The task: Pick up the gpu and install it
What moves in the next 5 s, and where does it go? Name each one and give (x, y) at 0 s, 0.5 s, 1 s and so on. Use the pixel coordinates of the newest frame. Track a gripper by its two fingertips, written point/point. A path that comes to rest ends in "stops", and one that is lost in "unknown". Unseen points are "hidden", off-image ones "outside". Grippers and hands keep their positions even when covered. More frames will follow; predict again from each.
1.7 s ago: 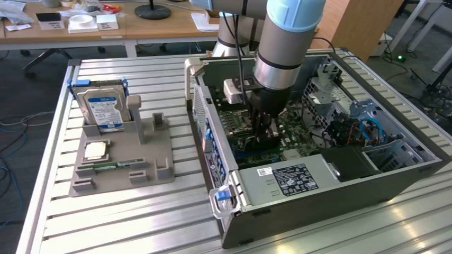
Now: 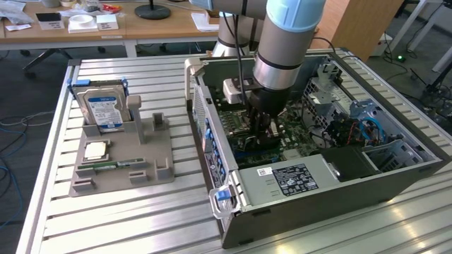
black robot gripper: (259, 144)/(256, 135) (260, 139)/(257, 130) (260, 135)/(258, 127) (260, 130)/(258, 126) (260, 130)/(258, 126) (260, 129)/(258, 126) (259, 129)/(258, 126) (259, 129)/(258, 125) stops

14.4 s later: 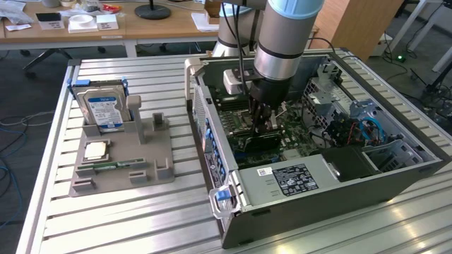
black robot gripper: (252, 136)/(251, 133) (252, 137)/(251, 134) (251, 136)/(251, 133) (251, 135)/(251, 132) (251, 133)/(251, 131) (252, 131)/(252, 128) (253, 130)/(252, 127) (253, 129)/(252, 126) (254, 127)/(253, 124) (255, 124)/(254, 122) (255, 122)/(255, 119)

